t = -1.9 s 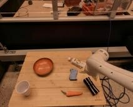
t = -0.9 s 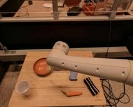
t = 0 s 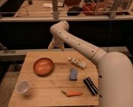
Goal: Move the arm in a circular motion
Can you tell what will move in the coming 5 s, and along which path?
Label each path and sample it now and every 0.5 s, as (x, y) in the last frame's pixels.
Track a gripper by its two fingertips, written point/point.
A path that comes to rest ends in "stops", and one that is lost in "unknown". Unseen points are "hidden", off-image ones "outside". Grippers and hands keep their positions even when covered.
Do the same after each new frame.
robot's right gripper: (64, 51)/(50, 50) (75, 54)/(63, 50) (86, 62)/(75, 56) (91, 72)/(77, 67) (90, 82)/(74, 77) (80, 83)/(63, 81) (65, 69)/(49, 69) (63, 55)/(48, 53) (73, 51)/(60, 47) (83, 58)/(72, 54) (93, 67)/(81, 62)

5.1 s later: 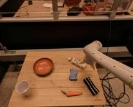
robot's right gripper: (94, 69)/(81, 64) (95, 78)/(79, 73) (81, 77)/(64, 75) (70, 63)/(54, 63) (62, 51)/(47, 50) (69, 50)/(56, 47) (82, 54)/(69, 49) (95, 62)/(82, 56) (101, 75)/(87, 67) (99, 82)/(83, 73) (82, 77)/(66, 72)

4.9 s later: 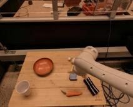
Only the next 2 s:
robot's right gripper: (86, 79)/(70, 73) (70, 71)/(53, 69) (59, 59)/(42, 59) (63, 51)/(49, 49) (73, 53)/(60, 50)

